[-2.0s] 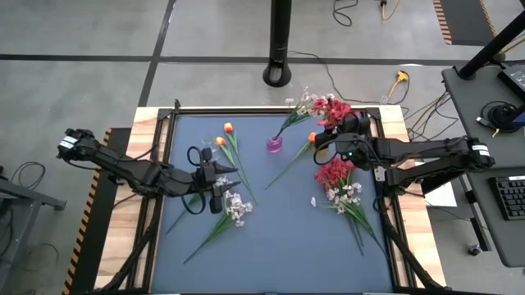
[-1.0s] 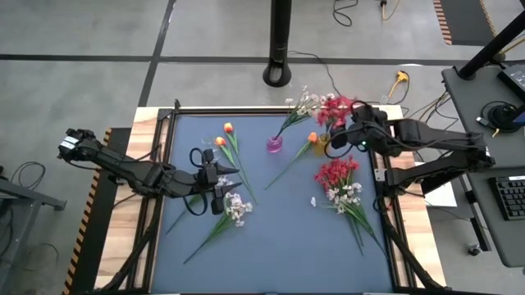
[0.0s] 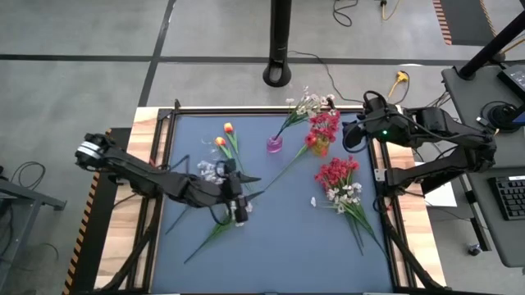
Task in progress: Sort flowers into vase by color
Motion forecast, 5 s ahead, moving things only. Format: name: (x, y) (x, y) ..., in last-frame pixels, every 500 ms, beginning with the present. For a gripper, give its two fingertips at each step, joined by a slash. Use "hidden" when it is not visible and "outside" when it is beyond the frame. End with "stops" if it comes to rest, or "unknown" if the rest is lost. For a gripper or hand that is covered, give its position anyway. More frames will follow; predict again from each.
orange tulip: (293, 160) (293, 160) (293, 160) (293, 160) (293, 160) (293, 160) (286, 167) (273, 179) (271, 196) (260, 197) (260, 203)
robot's left gripper: (262, 181)/(264, 191) (285, 180)/(288, 189) (290, 167)/(293, 175) (287, 164)/(290, 170) (288, 167)/(288, 168) (287, 165)/(287, 165) (281, 167)/(281, 167) (261, 182)/(261, 182) (248, 203)/(248, 203) (240, 202)/(240, 202) (240, 203)/(240, 203)
robot's right gripper: (342, 124)/(355, 117) (342, 124)/(355, 117) (342, 125)/(354, 118) (341, 126)/(353, 119) (340, 126)/(352, 119) (340, 126)/(352, 119) (340, 126)/(352, 119) (338, 130)/(350, 123) (339, 127)/(350, 119) (333, 136)/(340, 125) (309, 190)/(312, 171)

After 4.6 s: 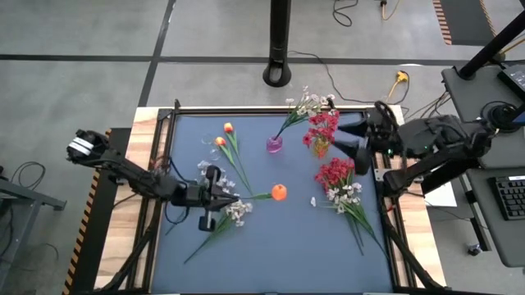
orange tulip: (257, 196) (261, 205) (265, 214) (268, 215) (268, 215) (277, 213) (293, 205) (299, 197) (294, 197) (293, 194) (288, 186)
robot's left gripper: (238, 199)/(238, 199) (242, 204)/(242, 204) (255, 213)/(255, 213) (259, 214)/(259, 214) (261, 209)/(261, 209) (267, 204)/(264, 215) (274, 193)/(272, 206) (286, 195)/(282, 209) (300, 196)/(297, 210) (299, 198)/(299, 199) (298, 198)/(298, 198)
robot's right gripper: (329, 144)/(335, 131) (304, 194)/(309, 175) (279, 221)/(284, 203) (263, 224)/(267, 209) (260, 213)/(261, 210) (263, 209)/(263, 209) (284, 198)/(284, 197) (291, 197)/(291, 197) (291, 197)/(291, 196) (290, 196)/(290, 196) (290, 200)/(293, 190)

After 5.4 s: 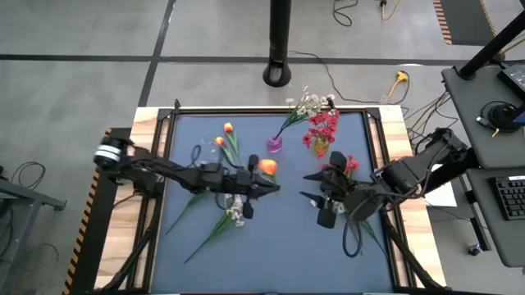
orange tulip: (269, 176) (222, 143) (210, 122) (210, 117) (200, 116) (198, 118) (200, 120) (202, 124) (202, 128) (202, 133) (201, 138)
robot's left gripper: (279, 188)/(279, 188) (237, 151)/(237, 151) (220, 130)/(220, 130) (215, 122)/(215, 122) (205, 121)/(205, 121) (205, 122)/(205, 122) (208, 123)/(208, 123) (206, 121)/(206, 121) (206, 122)/(208, 124) (204, 123)/(212, 129) (198, 130)/(208, 139)

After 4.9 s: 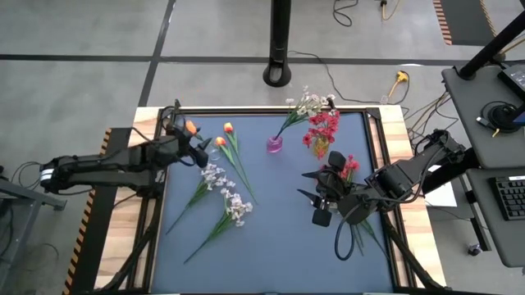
white flower bunch: (225, 222) (225, 222) (225, 222) (225, 222) (225, 222) (225, 222) (225, 222) (225, 222) (225, 222) (230, 225) (243, 226)
robot's left gripper: (201, 129)/(211, 138) (198, 138)/(206, 148) (192, 145)/(200, 155) (187, 151)/(194, 160) (190, 181)/(193, 192) (190, 208)/(194, 222) (200, 225)/(205, 240) (214, 228)/(220, 242) (211, 229)/(216, 239) (211, 231)/(212, 232) (218, 233)/(218, 233)
robot's right gripper: (298, 189)/(302, 176) (298, 189)/(302, 176) (298, 189)/(301, 176) (298, 189)/(301, 176) (299, 202)/(301, 189) (312, 211)/(314, 199) (326, 219)/(329, 207) (326, 215)/(329, 204) (323, 211)/(326, 200) stops

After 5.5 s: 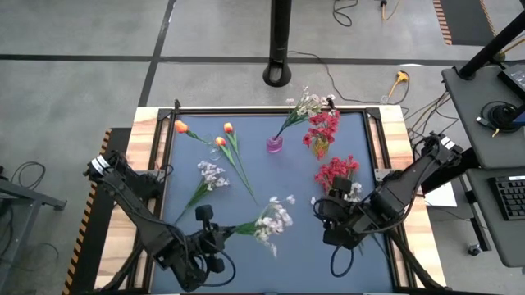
white flower bunch: (256, 227) (257, 220) (258, 214) (258, 206) (260, 206) (273, 204) (280, 202) (283, 200) (283, 200) (284, 200) (288, 186)
robot's left gripper: (235, 228)/(235, 228) (258, 233)/(258, 234) (259, 215)/(259, 216) (251, 208)/(251, 208) (256, 209)/(256, 209) (270, 205)/(270, 205) (278, 204)/(278, 205) (278, 204)/(278, 205) (278, 203)/(278, 204) (275, 194)/(278, 205) (269, 193)/(275, 207)
robot's right gripper: (315, 215)/(317, 203) (319, 221)/(322, 209) (311, 221)/(313, 209) (294, 219)/(296, 206) (276, 216)/(279, 196) (270, 215)/(272, 194) (270, 213)/(271, 195) (270, 208)/(271, 198) (270, 205)/(270, 201) (270, 205)/(270, 201) (272, 193)/(273, 189)

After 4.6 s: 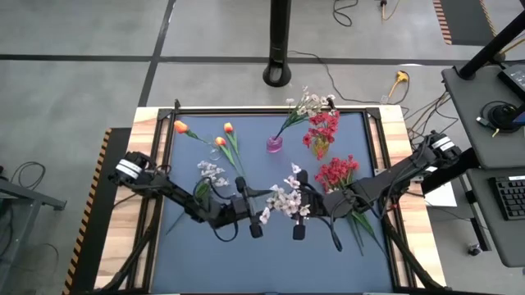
white flower bunch: (285, 200) (287, 178) (283, 138) (278, 119) (267, 113) (263, 112) (263, 112) (263, 113) (264, 114) (264, 116) (262, 119)
robot's right gripper: (270, 204)/(271, 201) (271, 188)/(272, 184) (269, 142)/(270, 139) (271, 119)/(272, 116) (259, 122)/(260, 119) (259, 118)/(260, 116) (260, 120)/(261, 119) (259, 122)/(260, 120) (260, 122)/(262, 119) (260, 126)/(264, 118) (262, 126)/(269, 115)

